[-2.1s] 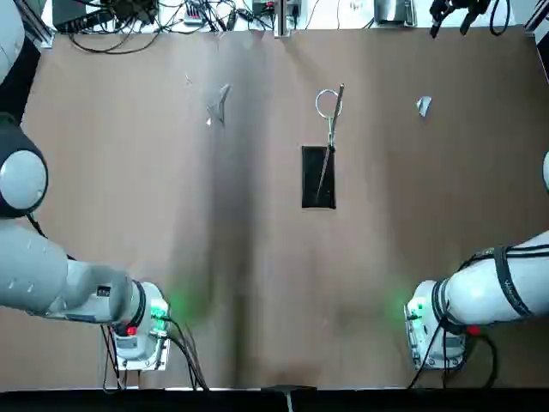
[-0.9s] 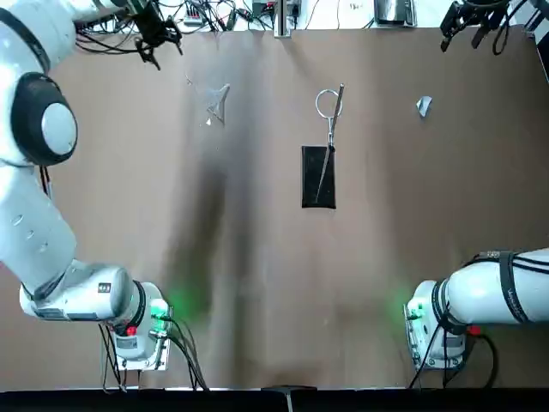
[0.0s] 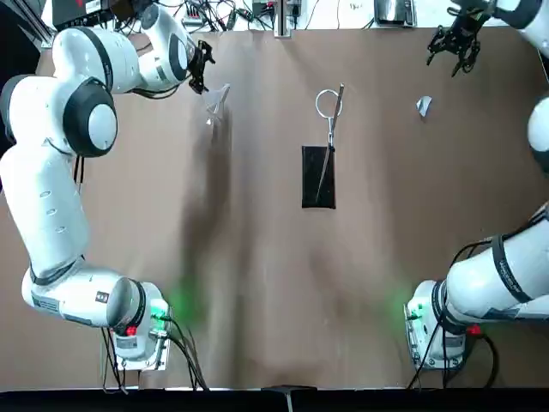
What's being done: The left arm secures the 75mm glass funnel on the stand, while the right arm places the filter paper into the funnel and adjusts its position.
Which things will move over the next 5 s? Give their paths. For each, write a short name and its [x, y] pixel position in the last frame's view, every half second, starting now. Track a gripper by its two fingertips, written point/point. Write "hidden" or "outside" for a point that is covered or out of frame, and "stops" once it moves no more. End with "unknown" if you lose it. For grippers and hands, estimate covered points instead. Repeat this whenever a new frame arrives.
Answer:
clear glass funnel: [217, 103] [217, 103] [217, 103] [218, 102] [218, 101] [219, 99] [219, 97] [219, 96] [219, 84] [220, 58] [226, 49]
white filter paper: [424, 106] [424, 106] [424, 106] [424, 106] [424, 106] [424, 105] [423, 105] [422, 105] [422, 102] [415, 95] [400, 89]
left gripper: [206, 92]/[214, 64] [206, 92]/[214, 64] [208, 95]/[214, 70] [209, 93]/[214, 73] [210, 90]/[214, 75] [211, 88]/[214, 77] [211, 85]/[214, 77] [211, 82]/[214, 77] [210, 71]/[213, 67] [208, 46]/[212, 43] [218, 37]/[222, 34]
right gripper: [427, 65]/[452, 76] [418, 63]/[437, 81] [422, 69]/[437, 87] [421, 76]/[434, 91] [420, 83]/[431, 95] [419, 89]/[428, 99] [419, 92]/[426, 99] [420, 95]/[425, 99] [419, 94]/[423, 95] [412, 86]/[415, 87] [397, 81]/[400, 82]

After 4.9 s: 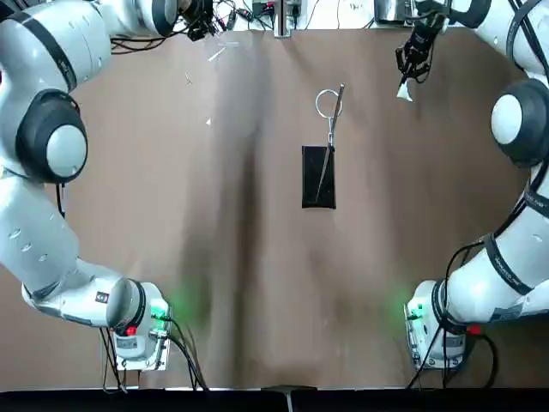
clear glass funnel: [221, 48] [240, 52] [261, 60] [255, 68] [252, 71] [253, 69] [257, 64] [271, 53] [288, 46] [297, 44] [306, 53]
white filter paper: [404, 91] [392, 84] [389, 74] [382, 74] [377, 76] [373, 70] [374, 65] [382, 55] stops
left gripper: [212, 37]/[216, 33] [234, 39]/[239, 37] [257, 47]/[261, 45] [253, 53]/[257, 52] [252, 57]/[256, 56] [254, 55]/[257, 53] [260, 53]/[264, 49] [274, 44]/[279, 40] [290, 38]/[295, 34] [301, 36]/[306, 31] [312, 49]/[318, 43]
right gripper: [401, 82]/[404, 83] [388, 75]/[391, 76] [383, 65]/[387, 66] [377, 66]/[381, 67] [372, 67]/[375, 68] [368, 61]/[372, 62] [369, 56]/[373, 57] [377, 45]/[382, 47] stops

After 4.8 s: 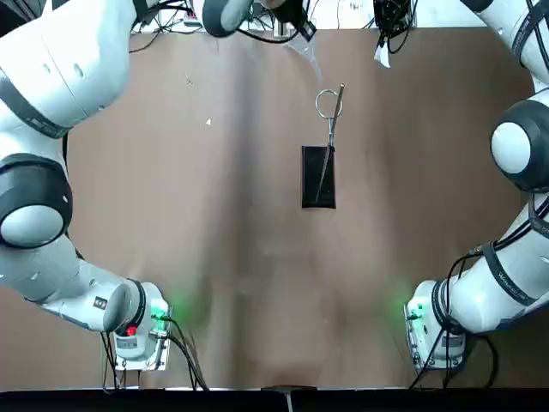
clear glass funnel: [304, 48] [309, 60] [313, 70] [316, 79] [318, 85] [329, 103] stops
left gripper: [308, 42]/[314, 36] [318, 59]/[324, 53] [322, 70]/[329, 64] [325, 79]/[332, 73] [327, 85]/[334, 79] [328, 89]/[335, 83] [315, 84]/[322, 78] [261, 57]/[270, 51] [187, 35]/[199, 32] [132, 20]/[148, 17] [127, 19]/[146, 17]

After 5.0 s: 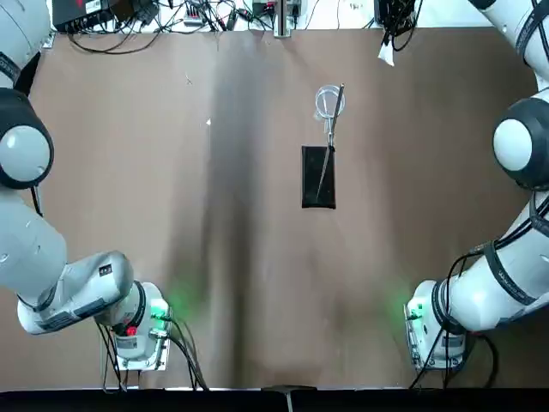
white filter paper: [387, 54] [370, 56] [353, 60] [340, 73] [336, 87] [335, 94] [330, 100] [329, 100] stops
right gripper: [383, 45]/[387, 46] [366, 46]/[370, 48] [349, 50]/[353, 52] [335, 65]/[339, 66] [330, 80]/[335, 80] [329, 89]/[333, 90] [325, 96]/[330, 97] [324, 94]/[330, 96] [323, 92]/[330, 95] [323, 84]/[331, 89] [323, 69]/[332, 77]

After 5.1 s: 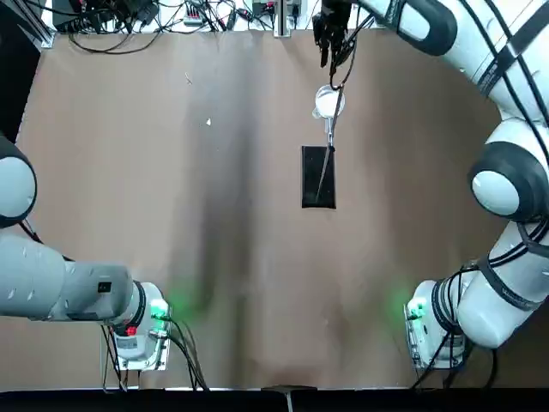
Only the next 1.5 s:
right gripper: [323, 67]/[332, 76] [361, 43]/[371, 50] [405, 32]/[416, 37] [437, 40]/[449, 43]

